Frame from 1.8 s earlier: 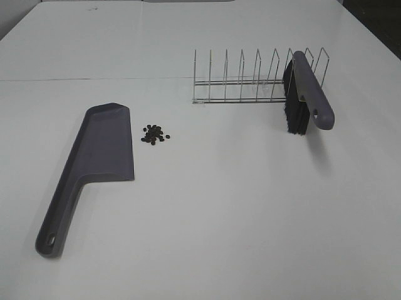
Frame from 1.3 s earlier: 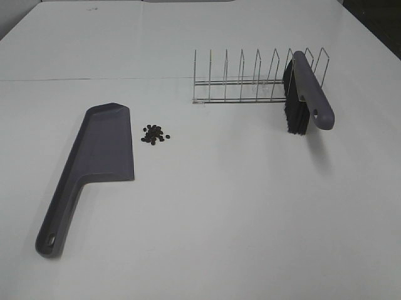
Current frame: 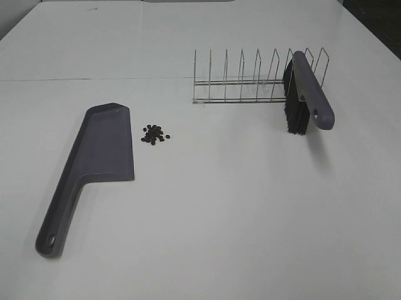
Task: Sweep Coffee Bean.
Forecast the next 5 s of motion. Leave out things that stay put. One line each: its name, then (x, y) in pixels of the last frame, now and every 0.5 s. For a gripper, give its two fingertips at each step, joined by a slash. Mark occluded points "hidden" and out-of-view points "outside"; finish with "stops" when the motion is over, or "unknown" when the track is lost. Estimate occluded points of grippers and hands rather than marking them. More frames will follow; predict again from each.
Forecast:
left gripper: outside outside outside outside outside outside outside outside (29, 186)/(77, 184) (43, 200)/(88, 200) (53, 205)/(82, 205)

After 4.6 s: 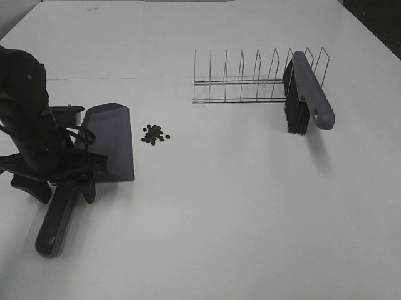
dark gray dustpan: (91, 166) (94, 165) (90, 144) (86, 127) (86, 130) stops
gray hand brush with black bristles: (306, 94) (306, 94) (306, 94) (306, 94) (306, 94) (306, 94) (306, 94) (306, 94) (306, 94) (308, 90) (314, 81)
left gripper: (46, 203)/(90, 202) (55, 205)/(80, 206) (50, 185)/(75, 186) (45, 168)/(71, 168) stops
right gripper: outside outside outside outside outside outside (319, 20)/(358, 22) (303, 48)/(338, 49) (293, 72)/(321, 72) (295, 75)/(317, 76) (299, 72)/(319, 69)

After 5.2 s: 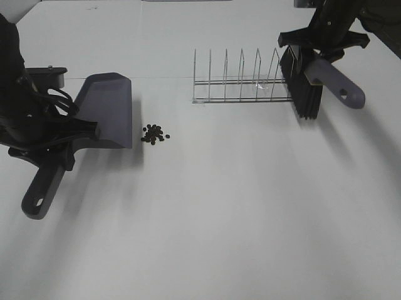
dark gray dustpan: (86, 131) (86, 132) (87, 141) (91, 154) (95, 166) (96, 169) stops
gray hand brush with black bristles: (316, 77) (323, 25) (325, 32) (295, 81) (266, 129) (238, 144) (191, 149) (160, 134) (172, 91) (237, 41) (363, 62)
pile of coffee beans: (154, 134) (154, 134) (154, 134) (154, 134) (154, 134) (154, 134) (149, 136) (119, 145) (105, 149) stops
left gripper: (43, 169)/(69, 170) (43, 169)/(68, 171) (43, 177)/(69, 179) (48, 190)/(74, 193) (54, 203)/(78, 206) (55, 207)/(80, 210) stops
right gripper: (301, 71)/(320, 66) (306, 16)/(330, 11) (303, 28)/(328, 20) (272, 76)/(294, 68) (241, 123)/(260, 116) (217, 143)/(234, 134) (168, 147)/(186, 137) (135, 131)/(157, 123) (144, 83)/(169, 76) (209, 29)/(234, 21) (343, 58)/(368, 50)

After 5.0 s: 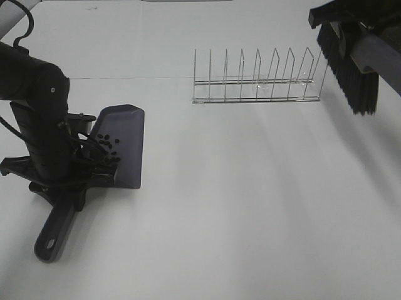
dark gray dustpan: (96, 169) (96, 169) (96, 169) (96, 169) (96, 169) (96, 169) (96, 169) (96, 169) (99, 164) (116, 164) (132, 166)
gray hand brush with black bristles: (363, 62) (350, 100) (338, 115) (332, 110) (323, 100) (319, 92) stops
pile of coffee beans: (105, 149) (105, 149) (105, 149) (105, 149) (105, 149) (105, 149) (105, 149) (105, 149) (106, 145) (120, 146) (136, 148)
left gripper: (55, 207)/(80, 210) (55, 207)/(80, 210) (55, 207)/(80, 210) (55, 207)/(80, 210) (55, 207)/(80, 210) (55, 207)/(80, 210) (55, 207)/(80, 210) (55, 207)/(80, 210) (57, 202)/(82, 205) (75, 202)/(100, 204) (87, 202)/(124, 202)
right gripper: (343, 58)/(368, 50) (329, 95)/(353, 87) (317, 111)/(340, 104) (312, 103)/(333, 96) (305, 93)/(326, 87) (301, 85)/(322, 80) (300, 79)/(326, 74) (300, 74)/(334, 69) (305, 59)/(346, 54) (307, 52)/(350, 47) (305, 52)/(348, 48)

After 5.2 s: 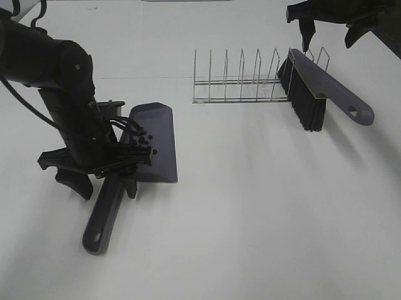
left gripper: (87, 199)/(132, 198) (51, 151)/(101, 155) outside outside outside outside outside outside outside outside outside
right gripper: (305, 52)/(348, 48) (315, 38)/(361, 36) (359, 114)/(400, 114) outside outside outside outside outside outside outside outside

